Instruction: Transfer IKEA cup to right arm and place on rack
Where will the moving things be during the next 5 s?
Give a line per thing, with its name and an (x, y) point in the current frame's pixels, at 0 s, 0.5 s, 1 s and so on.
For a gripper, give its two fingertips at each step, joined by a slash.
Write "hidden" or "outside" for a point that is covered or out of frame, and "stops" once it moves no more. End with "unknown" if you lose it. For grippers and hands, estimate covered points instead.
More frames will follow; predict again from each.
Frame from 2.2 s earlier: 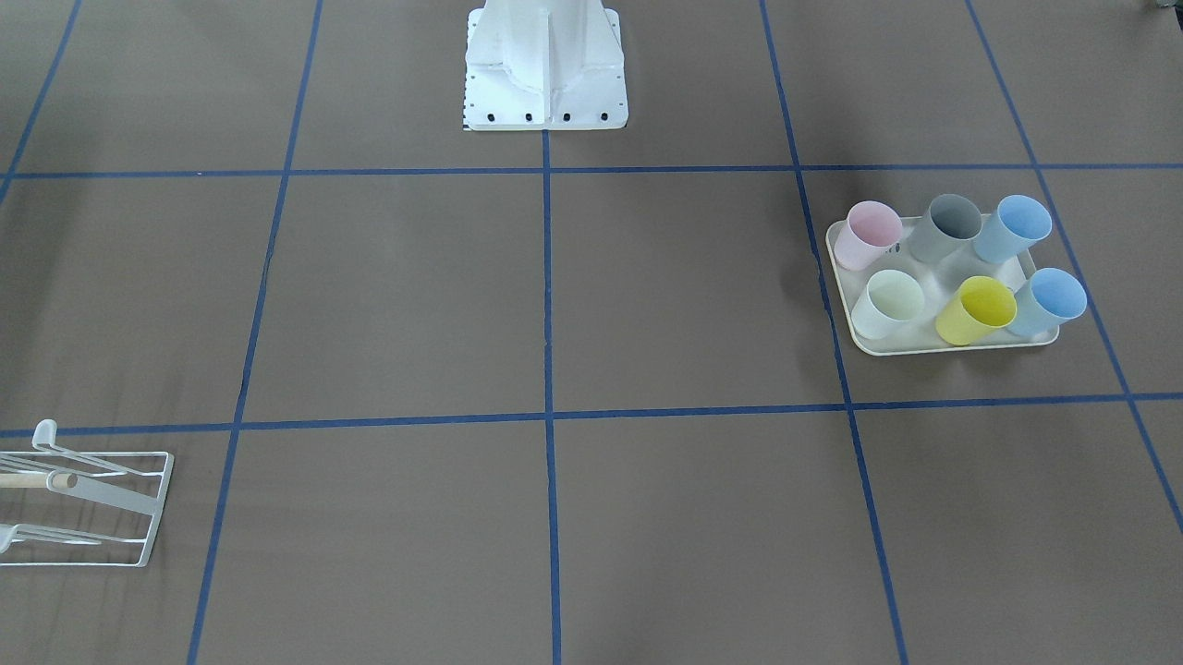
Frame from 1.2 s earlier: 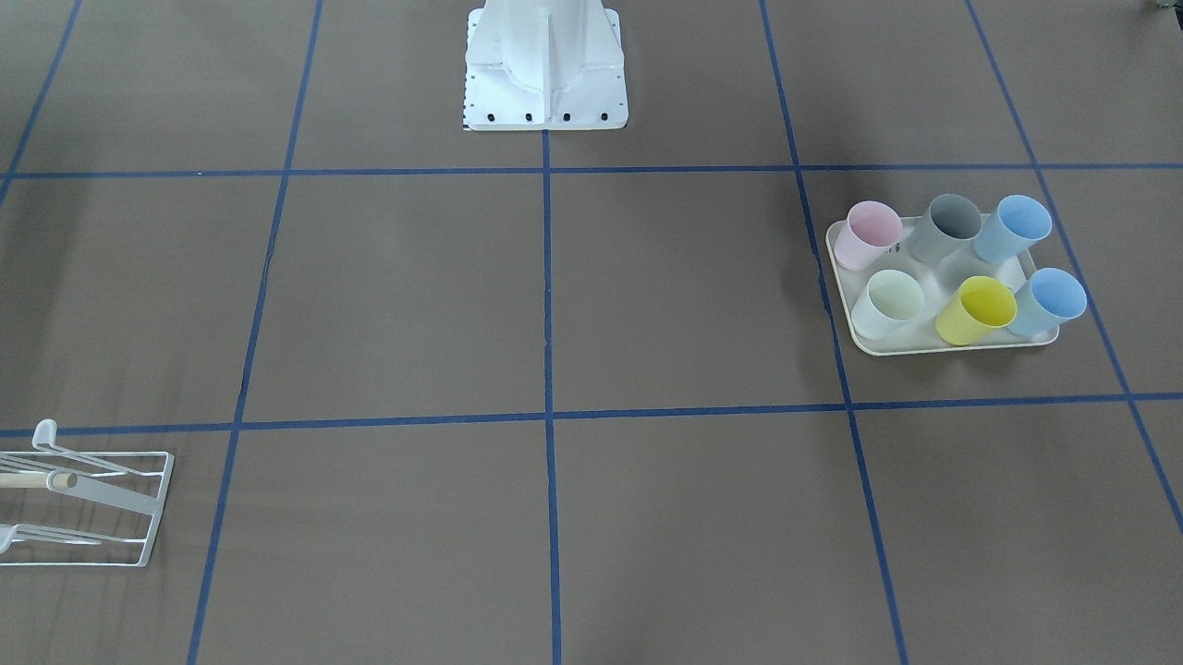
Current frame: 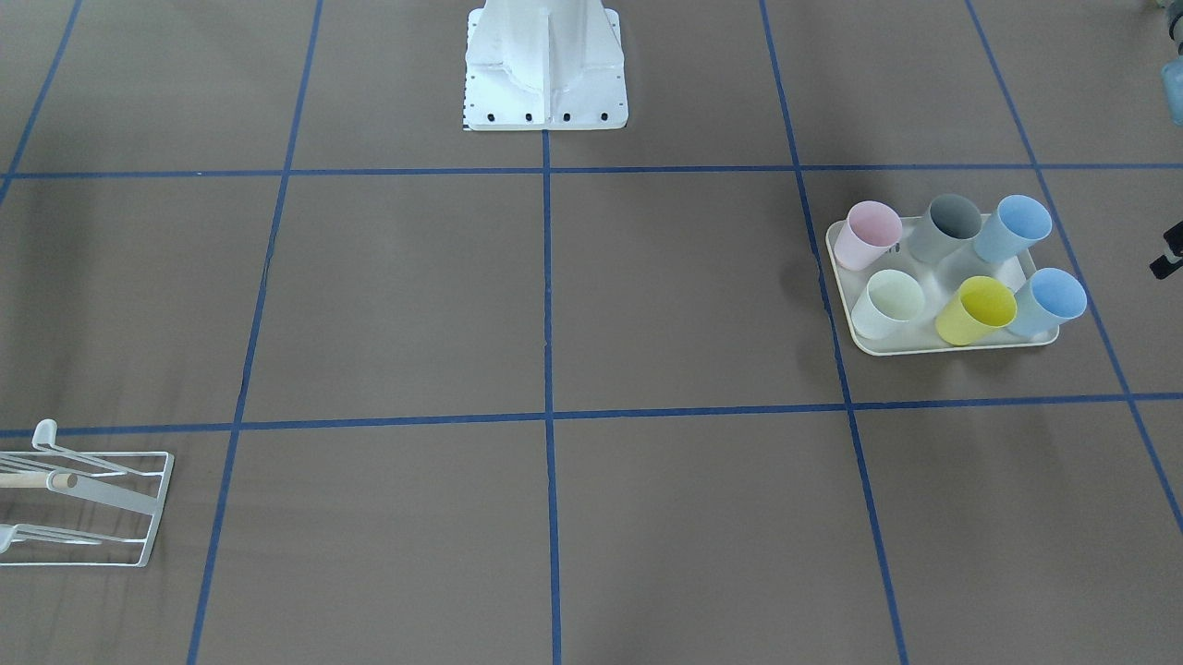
light blue plastic cup: (1044, 303) (1044, 303) (1044, 303) (1046, 303) (1070, 300) (1094, 297) (1109, 296) hidden (1173, 347) (1020, 324) (867, 302)
robot's left gripper: outside/(1159, 272) (1168, 287)/(1108, 282) (1137, 290)/(1079, 283) (1106, 294)/(1050, 285) (1083, 296)/(1055, 292) (1072, 291)/(1071, 291) outside outside outside (1007, 307)/(1007, 308) (874, 283)/(874, 284)
robot's right gripper: outside outside outside outside outside outside outside (51, 278)/outside (213, 299)/(123, 325) (335, 309)/(248, 338) (468, 283)/(396, 318)

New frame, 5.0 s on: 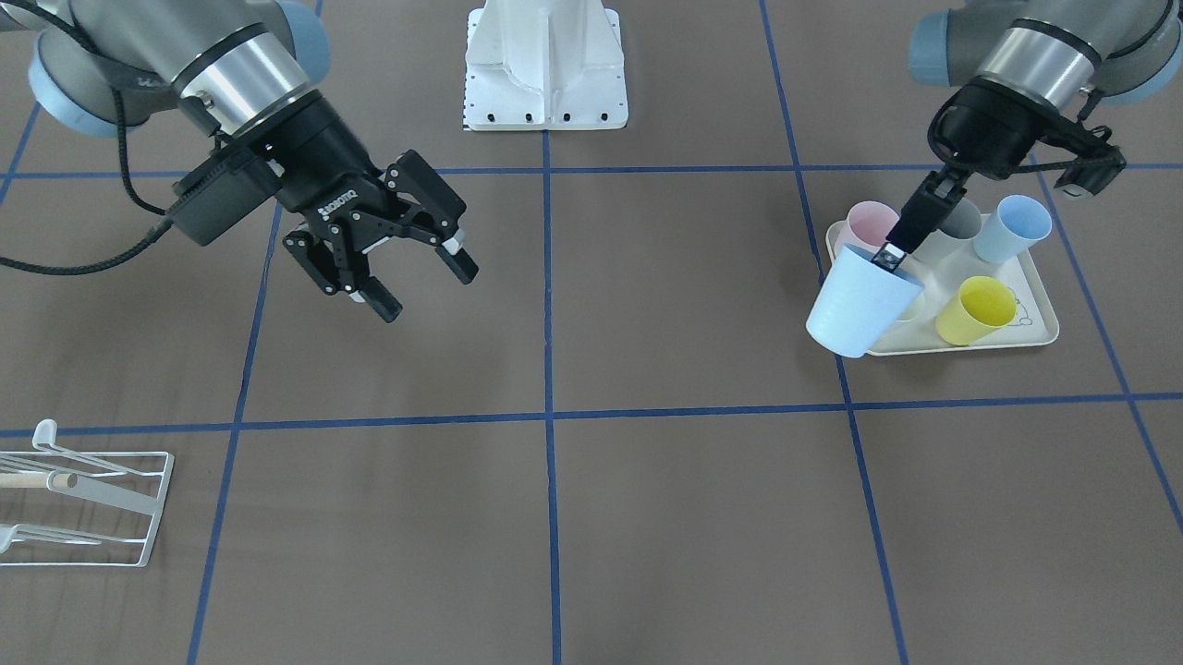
light blue plastic cup: (861, 301) (831, 243) (801, 185) (753, 173) (708, 165) (683, 157) (662, 149) (648, 144) (641, 142) (615, 162) (581, 188)
robot's left gripper: (870, 283)/(870, 283) (777, 239)/(778, 239) (780, 184)/(781, 184) (729, 178)/(730, 178) (688, 164)/(689, 164) (661, 154)/(662, 154) (649, 148)/(650, 148) (635, 144)/(636, 144) (628, 141)/(629, 141) (623, 138)/(634, 135) (619, 134)/(672, 116)
robot's right gripper: (472, 280)/(401, 316) (562, 205)/(508, 259) (616, 150)/(575, 221) (641, 110)/(609, 190) (647, 98)/(618, 179) (652, 97)/(624, 176) (652, 113)/(622, 189) (649, 129)/(620, 202) (652, 131)/(624, 201) (655, 147)/(632, 201) (634, 158)/(612, 215)

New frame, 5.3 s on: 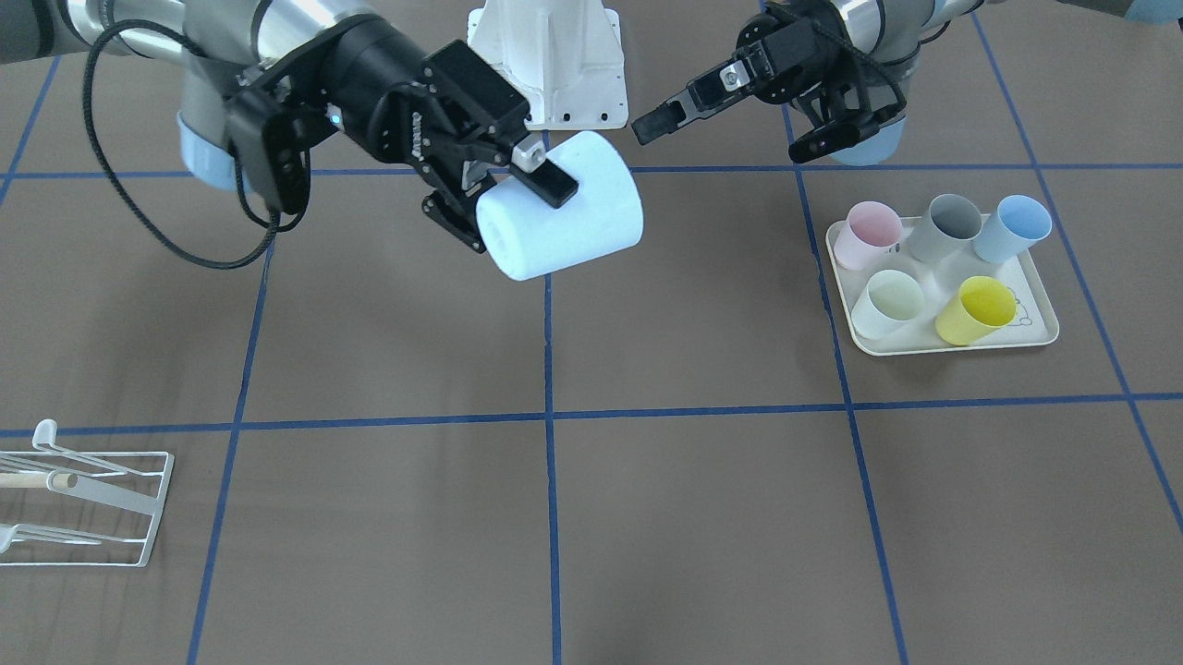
light blue plastic cup: (560, 205) (317, 366) hidden hidden hidden hidden hidden hidden hidden hidden hidden
robot's left gripper: (639, 136)/(691, 101) (730, 178)/(758, 127) (856, 235)/(853, 187) (1046, 253)/(1015, 219) (1142, 238)/(1096, 209) stops
robot's right gripper: (563, 209)/(544, 267) (338, 388)/(307, 419) (92, 480)/(37, 492) outside outside outside outside outside outside stops

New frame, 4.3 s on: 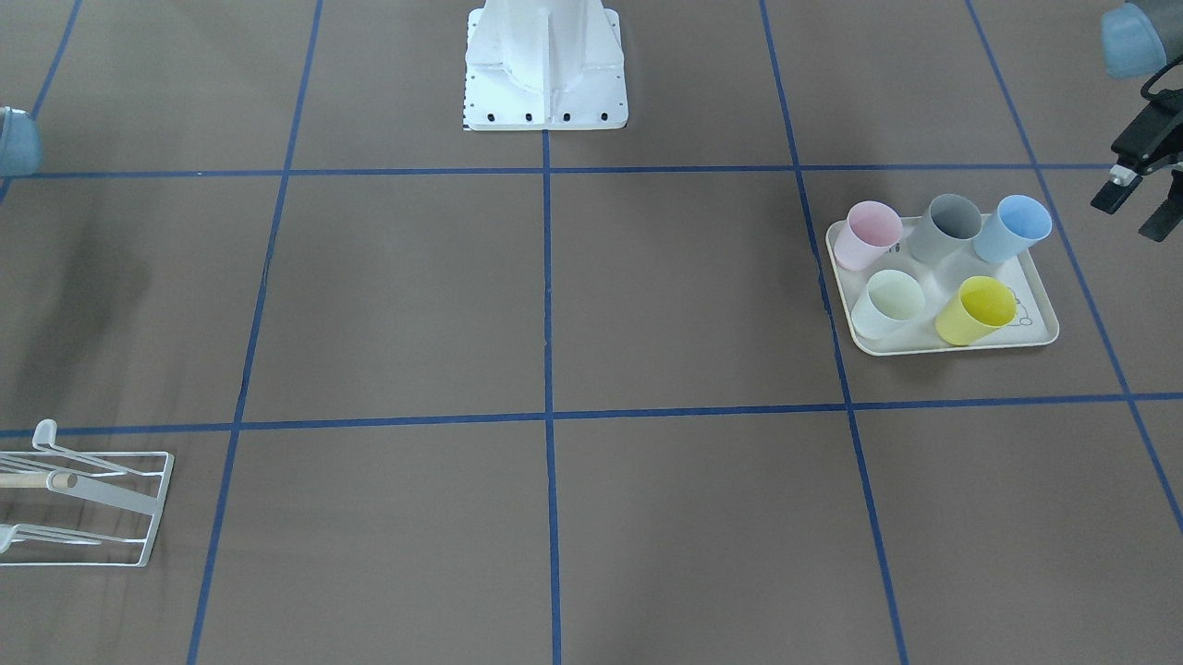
robot's left gripper: (1148, 239)/(1102, 213) (1147, 238)/(1101, 212) (1147, 239)/(1102, 213) (1149, 241)/(1103, 216) (1167, 260)/(1104, 246) (1173, 282)/(1100, 272) (1086, 305)/(1018, 292) (1051, 328)/(994, 317) (1039, 326)/(985, 314) (1030, 322)/(990, 314) (1012, 310)/(1010, 310)
robot's right gripper: outside outside outside outside outside outside (76, 309)/(14, 343) (96, 303)/(37, 339) stops

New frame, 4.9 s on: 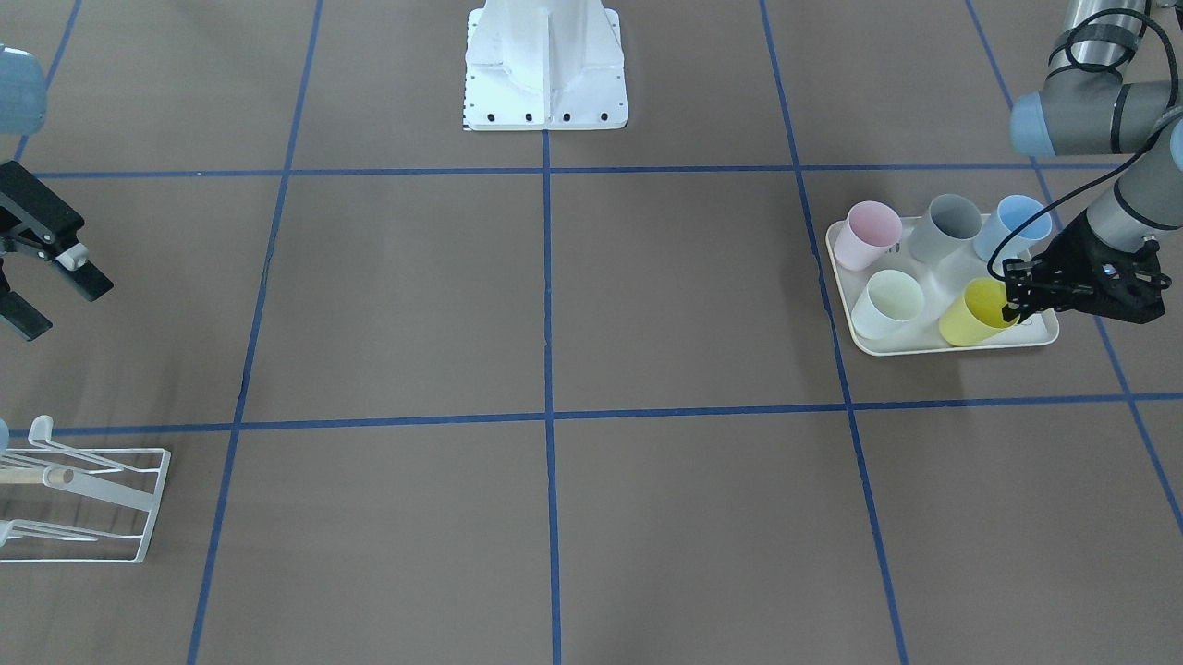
yellow plastic cup: (980, 312) (1014, 316) (1048, 321) (1037, 315) (942, 291) (846, 268) (766, 245) (711, 223) (656, 201) (594, 176) (569, 168)
robot's left gripper: (1021, 317)/(999, 313) (1033, 265)/(1031, 265) (1102, 271)/(1100, 271) (1070, 315)/(1069, 316) (933, 318)/(932, 318) (832, 272)/(832, 272) (752, 222)/(753, 222) (725, 213)/(727, 213) (646, 192)/(647, 192) (586, 166)/(588, 166) (556, 159)/(558, 160)
robot's right gripper: (102, 297)/(44, 333) (101, 297)/(43, 333) (111, 298)/(55, 333) (172, 296)/(121, 331) (295, 285)/(254, 320) (404, 212)/(377, 265) (501, 145)/(481, 212) (522, 137)/(501, 203) (531, 139)/(510, 203) stops

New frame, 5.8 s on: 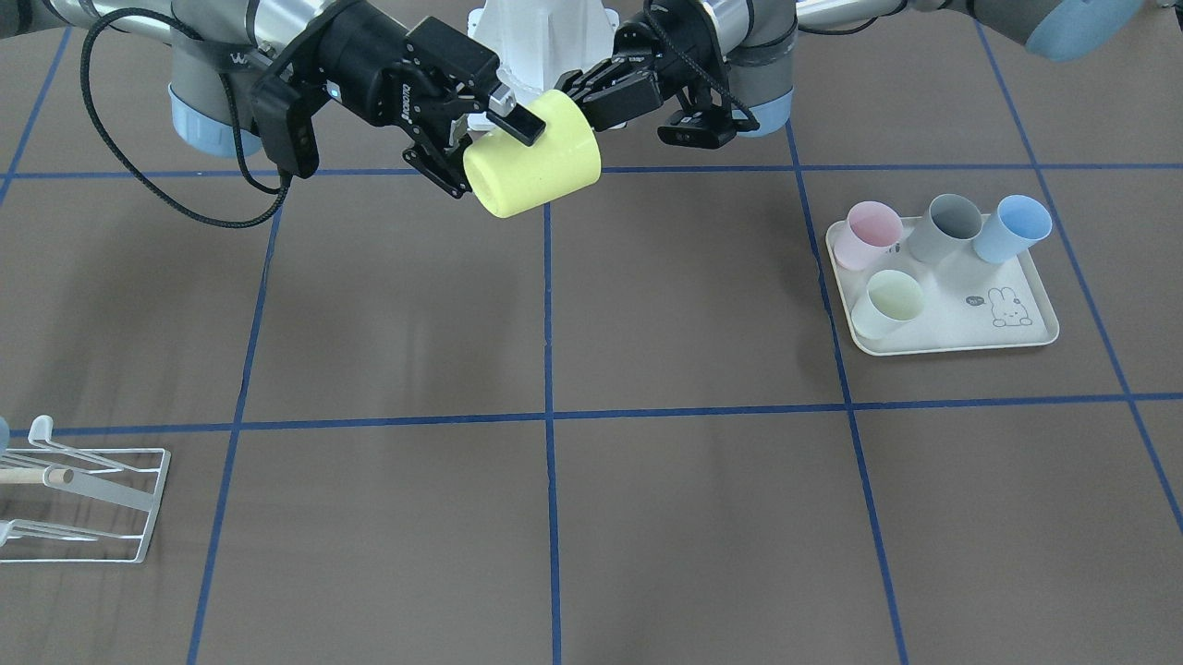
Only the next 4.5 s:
yellow plastic cup: (532, 155) (519, 158) (506, 160) (416, 208) (277, 290) (103, 414) hidden hidden hidden hidden
robot's left gripper: (532, 147)/(534, 147) (523, 141)/(524, 141) (514, 130)/(542, 132) (539, 103)/(587, 89) (609, 117)/(636, 87) (707, 157)/(699, 131) (816, 194)/(775, 182) (940, 202)/(882, 192) (1017, 225)/(952, 218) (1022, 229)/(956, 222)
robot's right gripper: (542, 140)/(521, 203) (543, 153)/(525, 206) (535, 170)/(520, 215) (472, 203)/(460, 250) (287, 320)/(269, 361) (112, 453)/(63, 478) outside outside outside outside

